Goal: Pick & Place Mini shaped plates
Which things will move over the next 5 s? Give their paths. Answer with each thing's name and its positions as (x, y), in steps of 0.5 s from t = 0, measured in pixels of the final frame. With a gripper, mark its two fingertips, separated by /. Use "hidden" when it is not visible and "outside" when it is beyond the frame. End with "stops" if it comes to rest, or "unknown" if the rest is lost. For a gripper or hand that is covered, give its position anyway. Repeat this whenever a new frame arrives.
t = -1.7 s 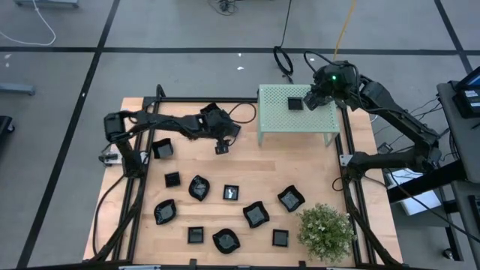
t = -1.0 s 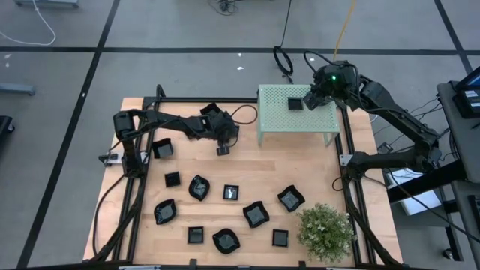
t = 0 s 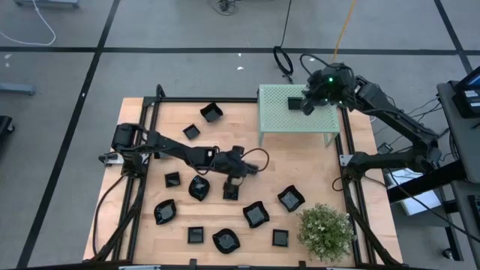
small black square plate: (251, 168) (251, 168) (251, 169) (251, 169) (252, 166) (258, 153) (264, 139) (276, 122) (298, 99) (296, 102) (295, 103)
robot's left gripper: (248, 171)/(248, 171) (250, 169)/(250, 176) (241, 149)/(243, 156) (227, 140)/(229, 148) (223, 144)/(224, 152) (223, 145)/(224, 153) (223, 145)/(224, 153) (221, 127)/(224, 135) (217, 114)/(222, 122) (215, 108)/(220, 116) (215, 106)/(220, 114)
robot's right gripper: (301, 92)/(305, 88) (289, 118)/(291, 113) (266, 149)/(267, 144) (255, 173)/(257, 165) (248, 178)/(249, 170) (249, 176)/(250, 174) (248, 164)/(248, 164) (282, 121)/(282, 121) (295, 105)/(295, 105) stops

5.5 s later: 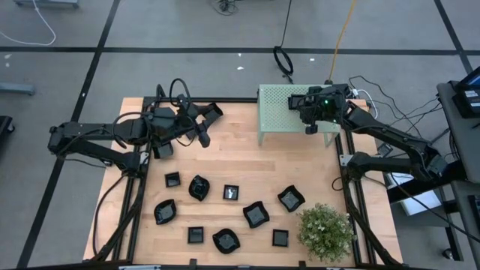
black leaf-shaped plate: (199, 187) (199, 187) (199, 187) (199, 187) (199, 187) (199, 187) (199, 187) (210, 174) (221, 160) (240, 138) (238, 124)
robot's left gripper: (215, 106)/(220, 114) (215, 106)/(220, 114) (215, 106)/(220, 114) (215, 117)/(220, 123) (197, 168)/(202, 173) (190, 173)/(196, 178) (188, 183)/(194, 188) (198, 189)/(198, 189) (215, 156)/(215, 156) (234, 135)/(234, 135) (230, 122)/(230, 122)
robot's right gripper: (296, 107)/(296, 107) (295, 108)/(295, 107) (295, 109)/(296, 105) (294, 106)/(295, 101) (294, 103)/(296, 98) (294, 105)/(296, 100) (294, 106)/(296, 101) (294, 105)/(296, 101) (290, 112)/(293, 106) (270, 131)/(271, 124) (254, 129)/(258, 120)

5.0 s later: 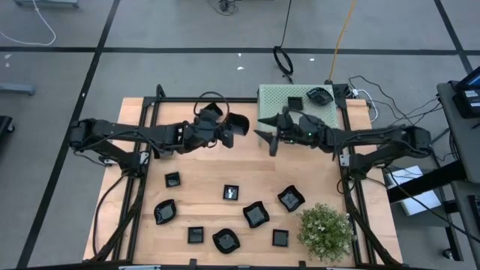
black leaf-shaped plate: (238, 124) (241, 118) (244, 119) (246, 119) (273, 104) (307, 87) (311, 90) (316, 93) (319, 94) stops
robot's left gripper: (230, 122)/(230, 122) (235, 116)/(235, 116) (236, 116)/(237, 116) (237, 115)/(240, 117) (238, 109)/(246, 116) (238, 108)/(246, 115) (238, 108)/(246, 115) (237, 109)/(246, 116) (236, 105)/(245, 113) (236, 105)/(245, 112) (221, 127)/(231, 133)
robot's right gripper: (254, 129)/(258, 120) (251, 123)/(255, 115) (253, 119)/(256, 114) (255, 117)/(255, 116) (270, 105)/(270, 105) (318, 87)/(318, 87) (333, 87)/(333, 87) (331, 86)/(331, 85) (329, 86)/(329, 86) (325, 90)/(328, 87) (330, 88)/(335, 84)

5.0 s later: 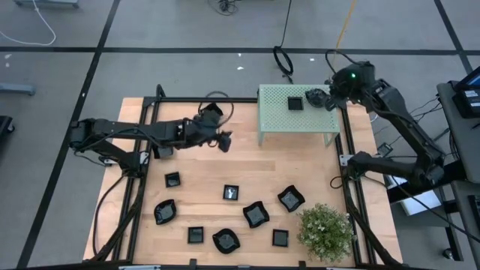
small black square plate: (173, 179) (173, 179) (173, 179) hidden hidden hidden (235, 164) (236, 165) (237, 165) (238, 166) (239, 159)
robot's left gripper: (221, 127)/(231, 133) (178, 167)/(188, 174) (166, 178)/(173, 188) (173, 180)/(176, 191) (188, 189)/(188, 190) (223, 175)/(223, 175) (232, 170)/(232, 170) (233, 170)/(233, 170) (232, 171)/(232, 171) (232, 170)/(232, 171) (236, 164)/(236, 172)
robot's right gripper: (330, 88)/(335, 84) (328, 88)/(333, 85) (327, 82)/(332, 79) (327, 82)/(332, 79) (327, 82)/(332, 79) (296, 110)/(296, 105) (264, 143)/(263, 138) (245, 158)/(242, 153) (239, 168)/(236, 164) stops

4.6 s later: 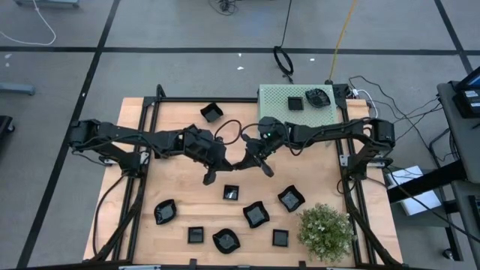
small black square plate: (238, 166) (240, 157) (253, 137) (281, 111) (294, 102) stops
robot's left gripper: (233, 168)/(232, 170) (238, 162)/(237, 171) (239, 125)/(244, 135) (240, 122)/(245, 131) (240, 122)/(245, 131) (240, 122)/(245, 131) (240, 121)/(245, 131) (240, 121)/(245, 131) (240, 122)/(245, 131) (206, 179)/(212, 185) (169, 209)/(179, 215)
robot's right gripper: (238, 167)/(238, 167) (238, 163)/(238, 163) (252, 148)/(252, 148) (287, 106)/(287, 106) (291, 103)/(291, 103) (294, 107)/(294, 107) (293, 108)/(293, 108) (293, 108)/(293, 108) (295, 108)/(295, 104) (290, 106)/(291, 102) (289, 107)/(290, 103)

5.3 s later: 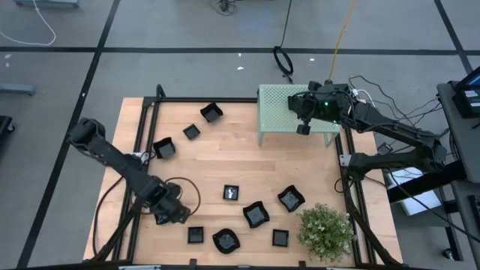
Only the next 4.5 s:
black leaf-shaped plate: (165, 211) (166, 216) (169, 216) (186, 192) (211, 161) (226, 148) (229, 150) (234, 154) (238, 156) (238, 156)
robot's left gripper: (165, 213)/(176, 218) (166, 218)/(176, 224) (174, 219)/(175, 220) (194, 200)/(194, 200) (216, 168)/(216, 168) (230, 153)/(230, 153) (230, 159)/(230, 159) (231, 158)/(232, 161) (230, 151)/(233, 158) (222, 140)/(225, 147)
robot's right gripper: (289, 107)/(290, 103) (289, 106)/(290, 102) (287, 104)/(289, 99) (287, 104)/(289, 99) (287, 106)/(288, 102) (278, 118)/(279, 114) (267, 129)/(267, 125) (265, 131)/(265, 127) (257, 138)/(257, 134) (243, 164)/(242, 161)

